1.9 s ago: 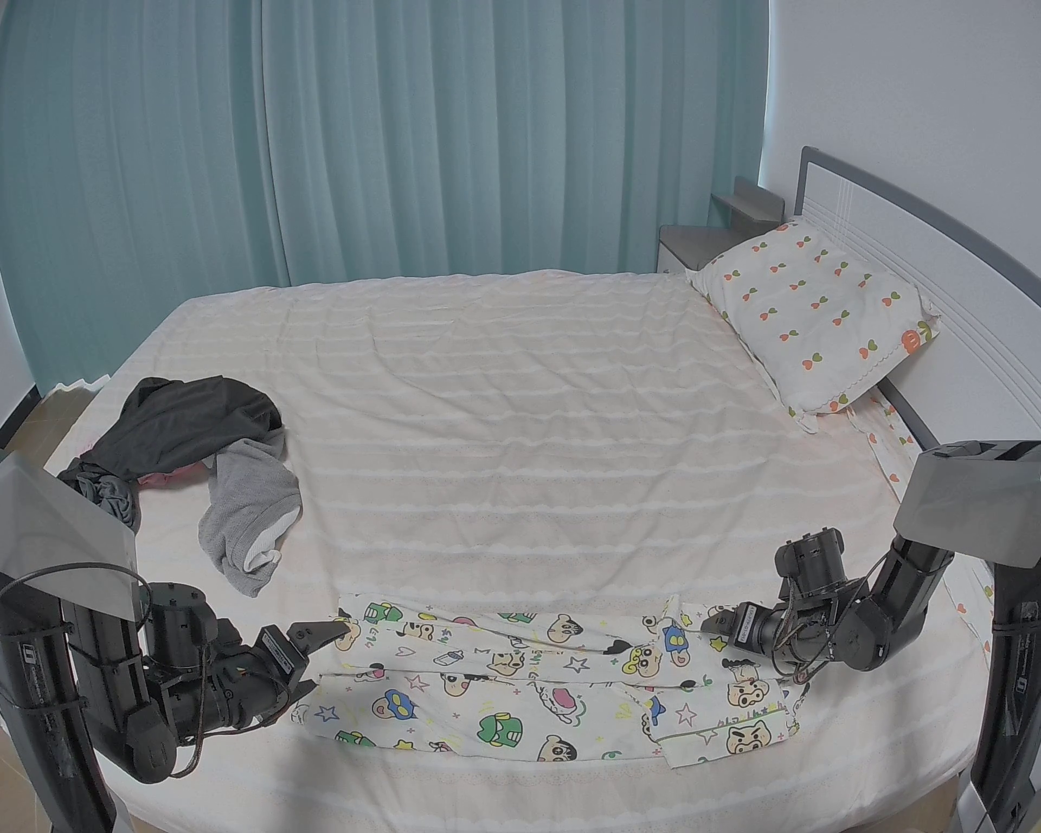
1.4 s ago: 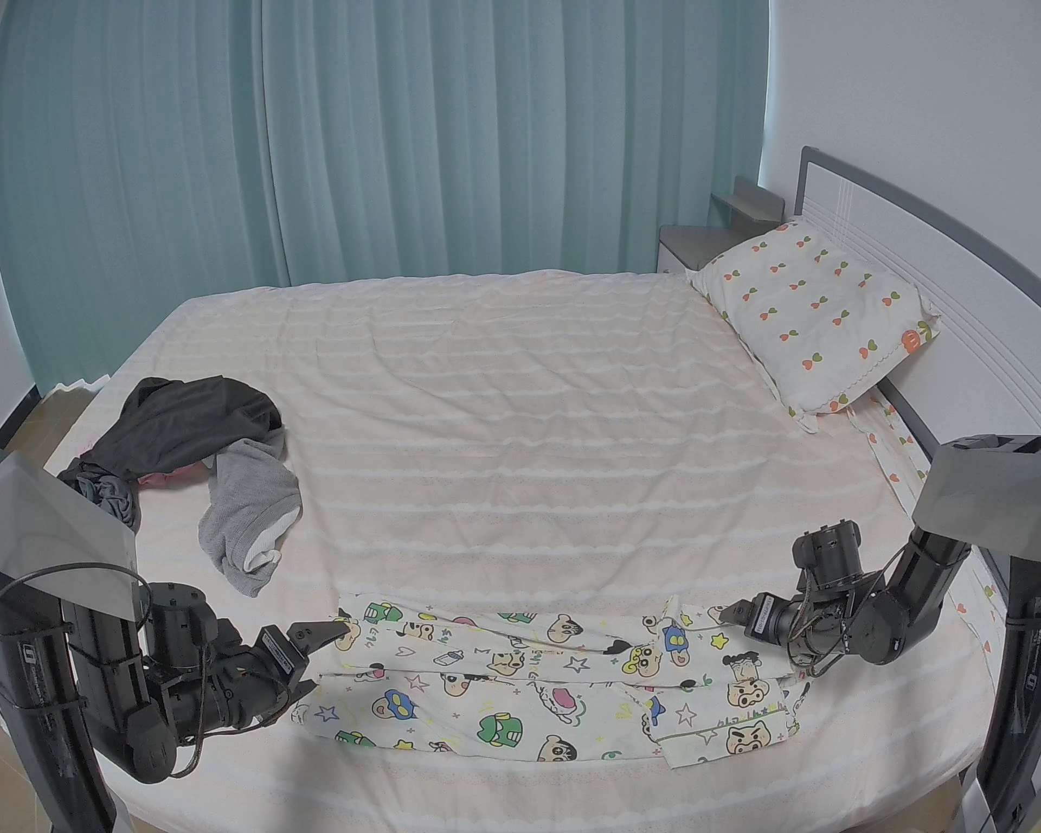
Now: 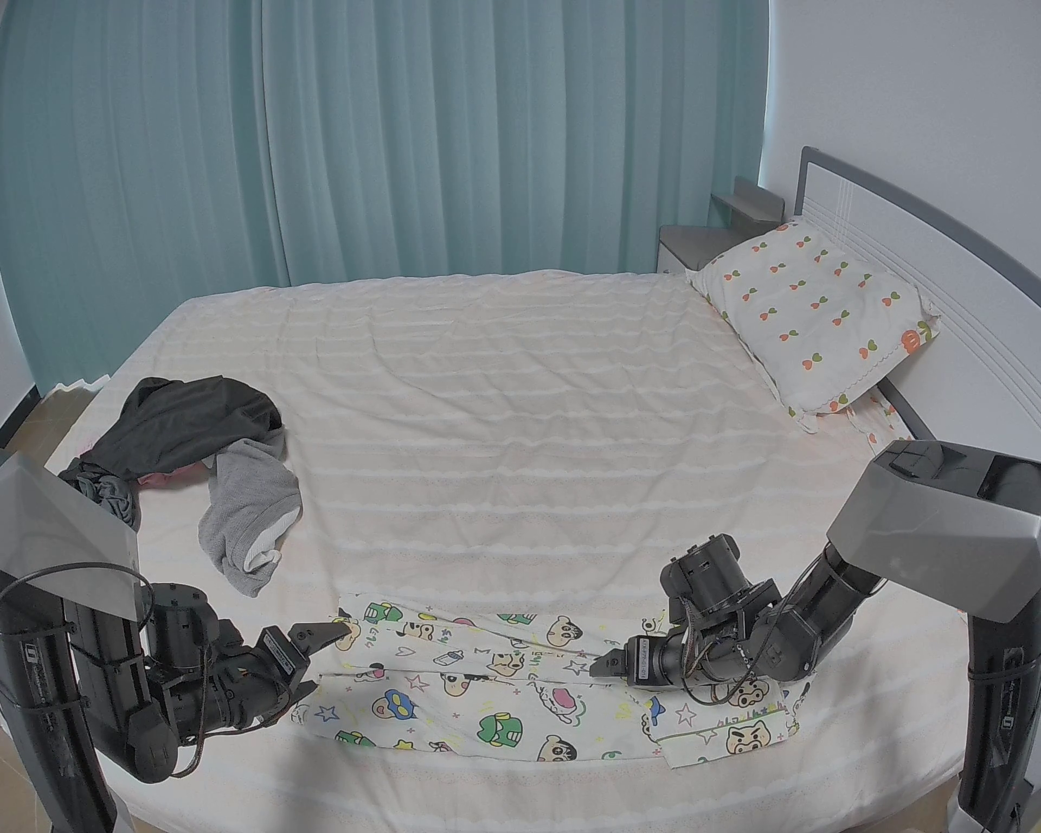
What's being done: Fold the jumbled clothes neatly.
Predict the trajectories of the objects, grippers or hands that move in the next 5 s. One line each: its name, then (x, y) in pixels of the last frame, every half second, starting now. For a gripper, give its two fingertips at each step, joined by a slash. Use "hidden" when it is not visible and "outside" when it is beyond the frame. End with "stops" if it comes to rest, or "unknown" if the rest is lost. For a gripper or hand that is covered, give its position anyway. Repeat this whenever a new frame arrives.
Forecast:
white cartoon-print garment: (556, 680) (556, 680) (556, 680) (556, 680) (556, 677) (554, 662) (576, 656) (613, 657) stops
robot's left gripper: (314, 682)/(346, 630) (314, 683)/(346, 630) (314, 683)/(346, 630) (313, 681)/(345, 629) (313, 679)/(345, 626) (315, 678)/(346, 625) (314, 678)/(345, 625) (323, 618)/(363, 577) (376, 599)/(427, 562) (400, 608)/(459, 580) (392, 608)/(452, 584)
robot's right gripper: (594, 668)/(664, 672) (650, 635)/(719, 645) (675, 639)/(741, 650) (701, 622)/(765, 643) (681, 625)/(742, 649) (668, 628)/(729, 651) (668, 628)/(728, 651) (670, 613)/(729, 637) (671, 616)/(730, 640) stops

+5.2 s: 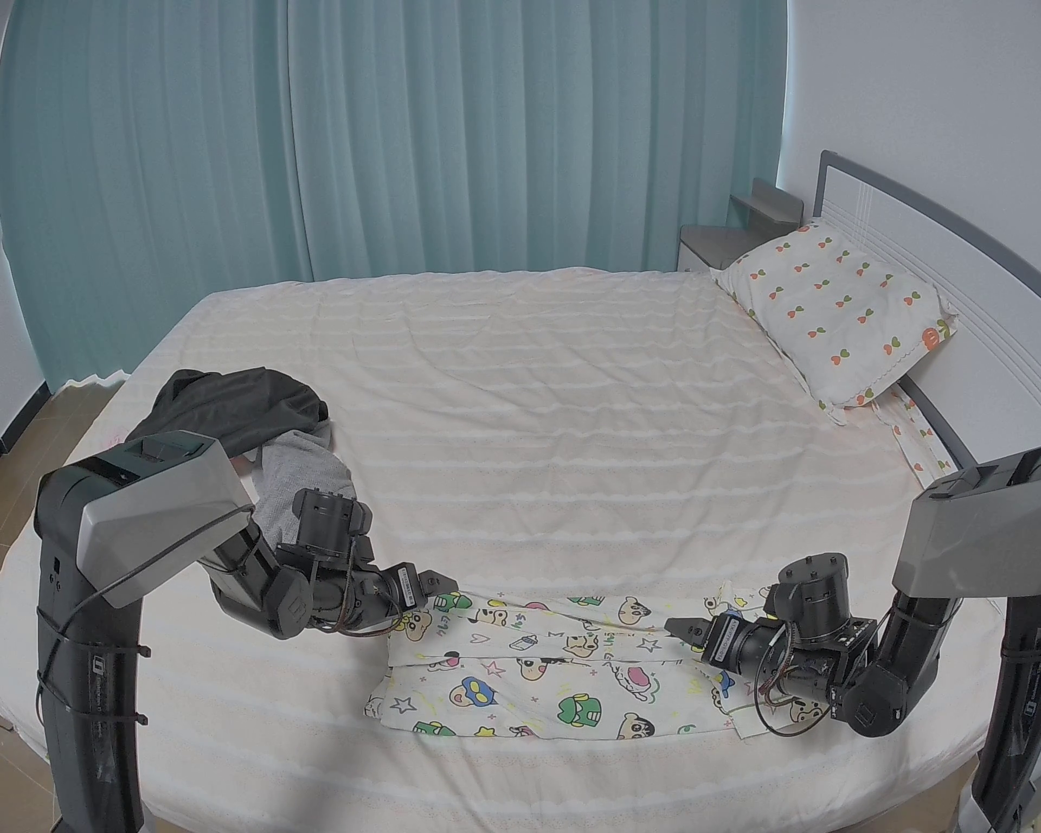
white cartoon-print garment: (618, 664) (618, 664) (615, 662) (615, 661) (615, 661) (615, 661) (615, 662) (615, 662) (612, 659) (605, 653) (599, 646)
robot's left gripper: (394, 609)/(454, 588) (420, 606)/(423, 605) (417, 567)/(420, 566) (418, 553)/(421, 552) (422, 558)/(424, 557) (388, 578)/(449, 557) (394, 583)/(457, 562) (422, 591)/(446, 584) (432, 566)/(435, 565) (440, 524)/(443, 523) (446, 502)/(449, 501)

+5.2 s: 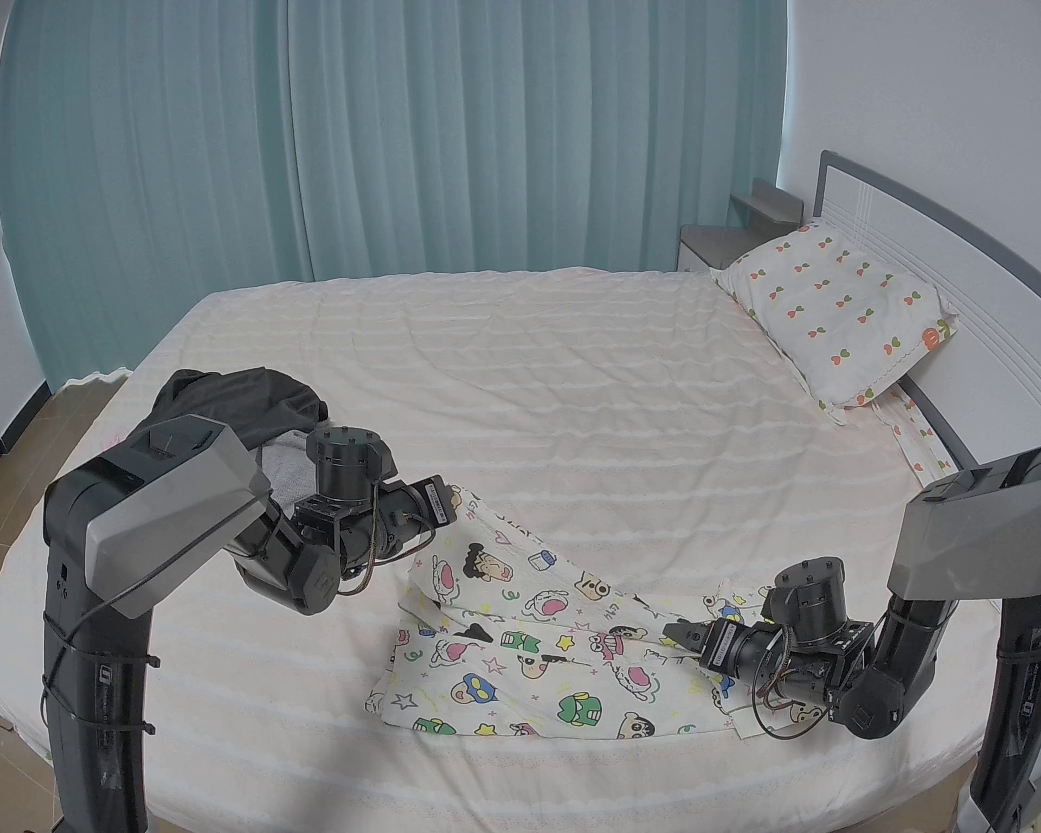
white cartoon-print garment: (597, 643) (599, 644) (606, 652) (610, 658) stops
robot's left gripper: (445, 491)/(448, 490) (447, 499)/(450, 498) (434, 529)/(437, 529) (420, 575)/(423, 576) (403, 613)/(406, 613) (402, 630)/(406, 631) (355, 614)/(421, 624) (332, 632)/(393, 624) (384, 626)/(449, 624) (399, 637)/(466, 639) (433, 641)/(444, 641)

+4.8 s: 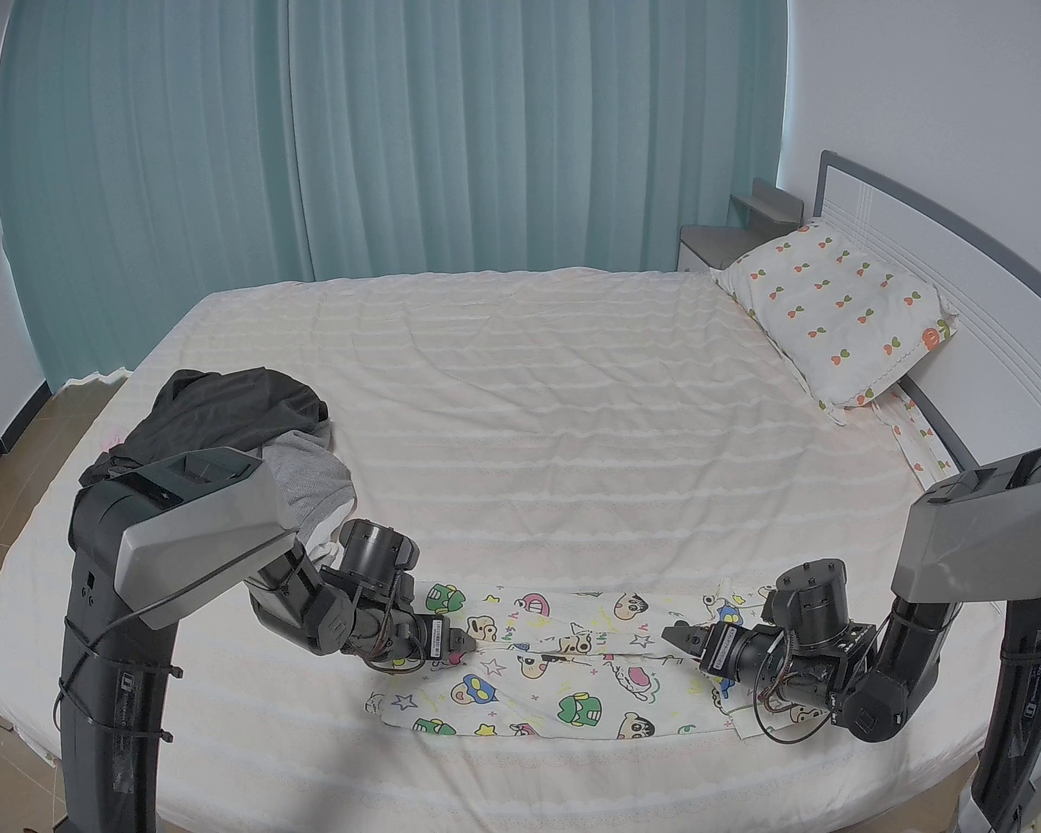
white cartoon-print garment: (613, 661) (613, 661) (603, 662) (559, 658) (498, 650) (437, 643) (388, 637) (421, 645) (481, 649) (505, 645) (512, 640)
robot's left gripper: (411, 641)/(468, 644) (434, 642)/(438, 642) (408, 636)/(412, 636) (362, 622)/(366, 621) (272, 600)/(275, 599) (202, 561)/(205, 560) (167, 542)/(170, 540) (306, 526)/(310, 525) (495, 545)/(500, 544) (564, 550)/(569, 548) (577, 551)/(581, 550)
robot's right gripper: (668, 631)/(728, 652) (669, 629)/(729, 651) (671, 623)/(730, 645) (673, 618)/(732, 642) (674, 614)/(733, 638) stops

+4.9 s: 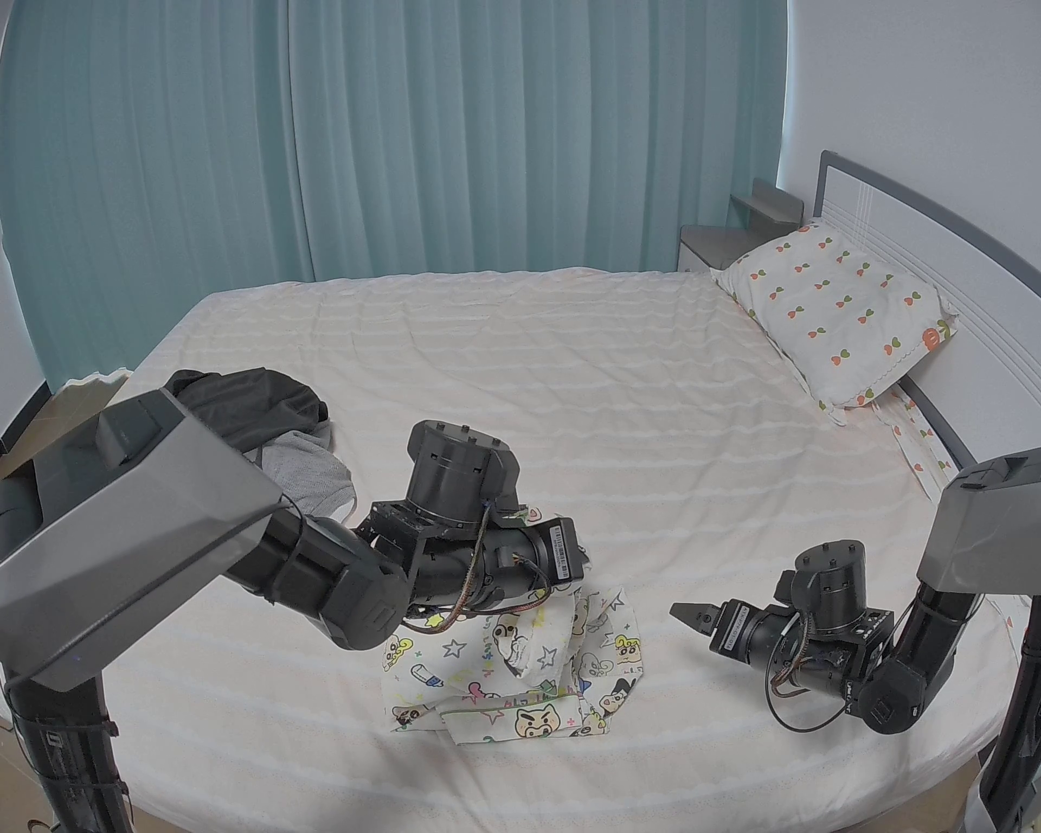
white cartoon-print garment: (511, 641) (519, 638) (522, 647) (522, 647) (522, 647) (520, 626) (533, 623) (563, 622) (578, 629) stops
robot's left gripper: (578, 555)/(582, 554) (529, 549)/(602, 528) (477, 543)/(549, 517) (391, 608)/(457, 574) (383, 627)/(434, 574) (380, 639)/(428, 588) (383, 631)/(423, 575) (379, 639)/(419, 583) (383, 642)/(422, 588) (384, 649)/(423, 596) (384, 652)/(424, 599)
robot's right gripper: (676, 608)/(734, 632) (677, 607)/(735, 632) (677, 608)/(735, 633) (675, 613)/(733, 637) (671, 624)/(730, 646) (668, 627)/(727, 649) (656, 599)/(714, 623) (642, 601)/(697, 625) (654, 618)/(708, 637) (646, 636)/(702, 650) (645, 632)/(701, 638)

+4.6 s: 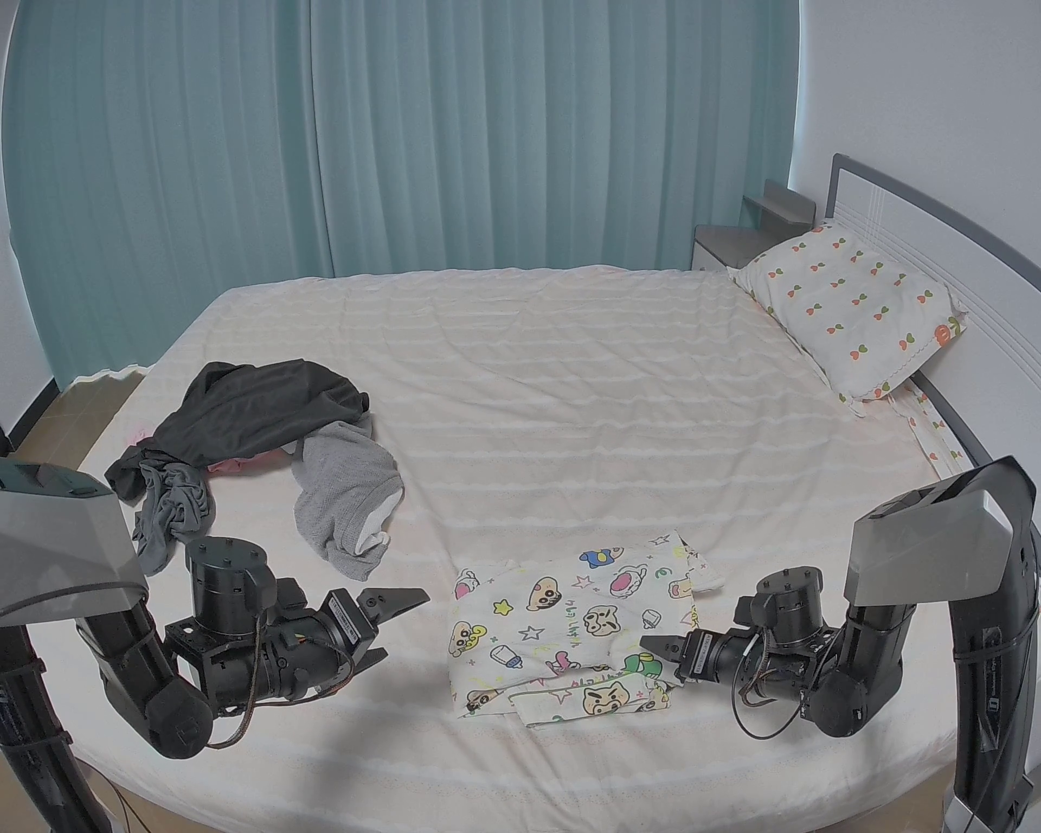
robot's left gripper: (384, 650)/(424, 597) (384, 652)/(424, 600) (384, 652)/(424, 599) (384, 653)/(424, 601) (384, 653)/(423, 600) (384, 653)/(424, 601) (384, 653)/(424, 601) (384, 653)/(424, 601) (389, 657)/(428, 605) (394, 661)/(433, 610) (395, 667)/(434, 617)
robot's right gripper: (645, 639)/(701, 651) (647, 637)/(703, 642) (626, 663)/(679, 661) (661, 660)/(664, 660) (679, 662)/(681, 662) (695, 669)/(697, 669) (703, 678)/(705, 678) (681, 674)/(731, 669) (668, 583)/(721, 588) (669, 531)/(720, 546) (648, 543)/(699, 556)

